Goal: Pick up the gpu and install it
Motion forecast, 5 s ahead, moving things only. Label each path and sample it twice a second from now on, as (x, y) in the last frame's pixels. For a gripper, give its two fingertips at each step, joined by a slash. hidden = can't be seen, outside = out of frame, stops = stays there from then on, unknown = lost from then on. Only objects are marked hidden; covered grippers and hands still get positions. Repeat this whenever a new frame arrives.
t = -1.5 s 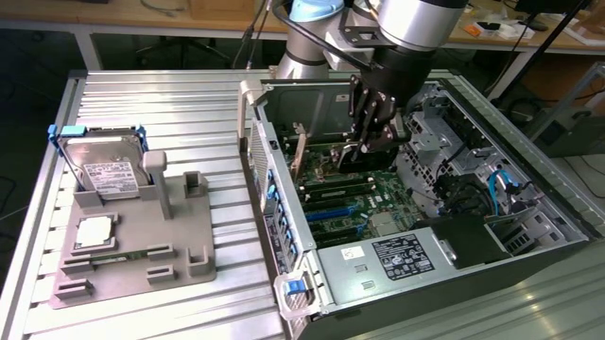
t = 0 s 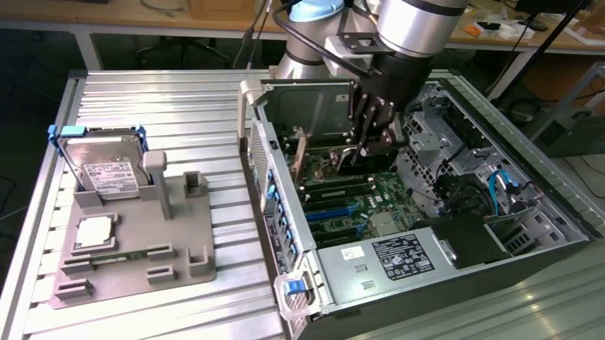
graphics card with metal bracket: (343, 165) (343, 169) (344, 172) (344, 177) (344, 182) (342, 187) (340, 191) (338, 194) (336, 198) (334, 201) (332, 203)
gripper: (353, 151)/(357, 160) (352, 156)/(356, 164) (351, 159)/(355, 168) (352, 164)/(356, 172) (352, 171)/(357, 179) (351, 175)/(355, 184) (349, 180)/(353, 189) (347, 184)/(351, 192) (344, 188)/(348, 196) (342, 190)/(346, 198) (340, 192)/(344, 200)

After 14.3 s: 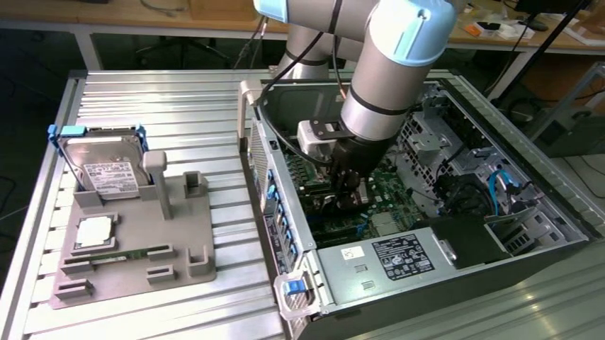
gripper: (330, 201)/(333, 210) (330, 201)/(333, 210) (329, 198)/(334, 213) (329, 191)/(337, 212) (332, 183)/(341, 205) (333, 180)/(342, 201) (334, 182)/(341, 200) (335, 187)/(339, 195) stops

